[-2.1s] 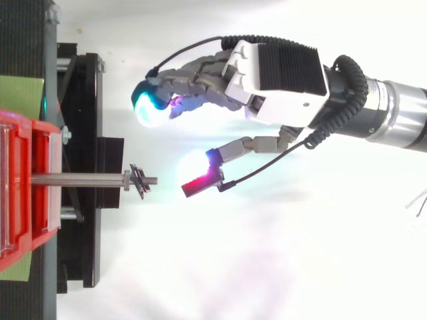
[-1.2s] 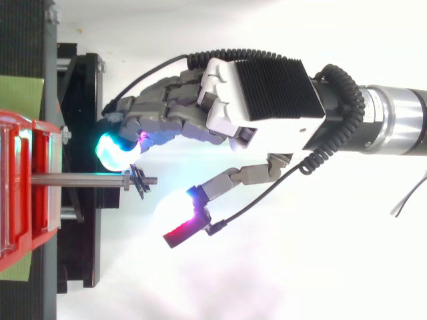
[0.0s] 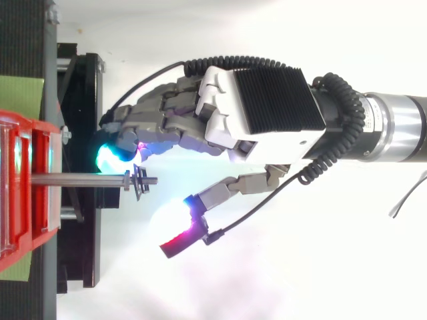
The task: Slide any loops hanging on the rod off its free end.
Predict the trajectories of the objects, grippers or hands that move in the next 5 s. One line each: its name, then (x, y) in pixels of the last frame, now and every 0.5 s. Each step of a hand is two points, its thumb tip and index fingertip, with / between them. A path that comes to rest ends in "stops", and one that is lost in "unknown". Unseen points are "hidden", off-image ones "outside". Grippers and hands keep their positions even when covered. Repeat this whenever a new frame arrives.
black rectangular loop: (142, 181) (145, 183) (150, 183) (156, 184) (162, 185) (173, 185) (203, 181) (237, 185) (269, 188) (279, 199) (283, 206)
black rectangular loop: (137, 182) (139, 184) (142, 185) (147, 185) (152, 186) (162, 185) (194, 181) (225, 186) (261, 189) (270, 200) (274, 209)
black rectangular loop: (145, 181) (151, 183) (156, 183) (162, 185) (167, 186) (178, 186) (209, 184) (241, 189) (273, 193) (282, 202) (285, 209)
five-fingered robot hand: (154, 241)/(118, 180) (153, 241)/(125, 188) (148, 223)/(132, 196) (154, 224)/(139, 199) (159, 224)/(145, 201) (170, 223)/(158, 202) (202, 220)/(193, 199) (234, 226)/(224, 207) (260, 227)/(252, 215) (267, 235)/(260, 223) (271, 240)/(263, 227)

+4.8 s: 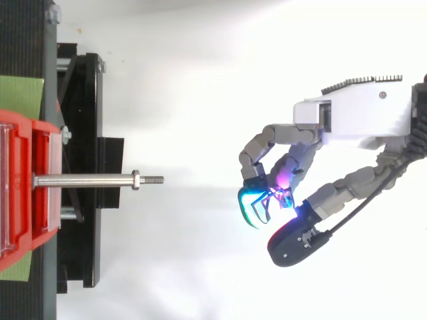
black rectangular loop: (278, 203) (292, 210) (290, 200) (296, 204) (297, 199) (294, 186) (302, 182) (314, 184) (242, 162) stops
black rectangular loop: (268, 206) (284, 215) (276, 203) (287, 207) (288, 201) (283, 185) (292, 182) (307, 184) (318, 184) (309, 176) (308, 171)
black rectangular loop: (281, 207) (290, 213) (293, 205) (298, 207) (299, 205) (298, 197) (304, 193) (314, 191) (322, 190) (322, 187) (320, 180)
five-fingered robot hand: (266, 239)/(259, 228) (278, 241)/(268, 225) (274, 238)/(271, 225) (283, 239)/(278, 225) (285, 236)/(280, 224) (281, 228)/(278, 222) (285, 226)/(281, 219) (294, 225)/(289, 217) (302, 225)/(296, 214) (308, 222)/(304, 215) (302, 215)/(300, 213)

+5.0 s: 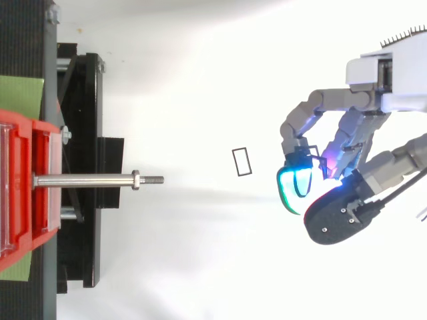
black rectangular loop: (308, 171) (316, 174) (328, 179) (350, 193) (371, 194) (404, 165) (364, 156) (316, 165) (294, 177) (297, 181) (304, 185)
black rectangular loop: (320, 180) (329, 184) (341, 191) (364, 204) (383, 204) (415, 181) (375, 173) (330, 183) (302, 193) (298, 197) (306, 205)
five-fingered robot hand: (302, 215)/(300, 213) (313, 220)/(309, 214) (327, 227)/(322, 219) (349, 240)/(345, 233) (368, 245)/(364, 237) (398, 225)/(388, 207) (361, 208)/(348, 185) (318, 210)/(296, 181) (288, 226)/(274, 194) (284, 235)/(276, 203) (298, 245)/(281, 213)

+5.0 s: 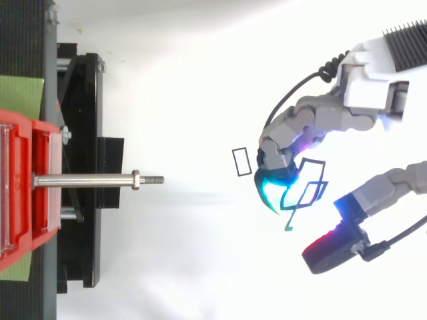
black rectangular loop: (304, 185) (312, 183) (317, 185) (318, 187) (318, 187) (319, 187) (322, 187) (326, 189) (316, 187) (303, 188) hidden
black rectangular loop: (306, 205) (316, 215) (319, 219) (320, 220) (317, 219) (317, 220) (318, 220) (310, 222) (299, 215) (289, 219) (284, 228)
five-fingered robot hand: (298, 245)/(281, 213) (311, 245)/(295, 222) (316, 244)/(301, 225) (315, 243)/(303, 225) (311, 240)/(303, 226) (308, 236)/(303, 226) (307, 236)/(303, 226) (301, 242)/(294, 225) (289, 232)/(282, 217) (283, 240)/(271, 222) (280, 249)/(266, 230)

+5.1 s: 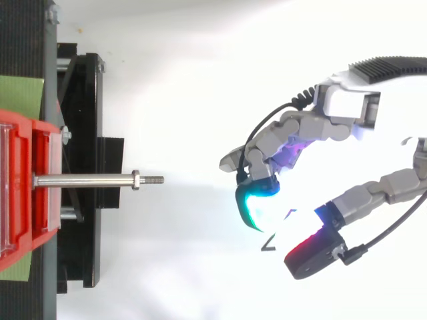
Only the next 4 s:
robot's hand: (275, 205) (275, 210) (277, 211) (286, 216) (281, 213) stops

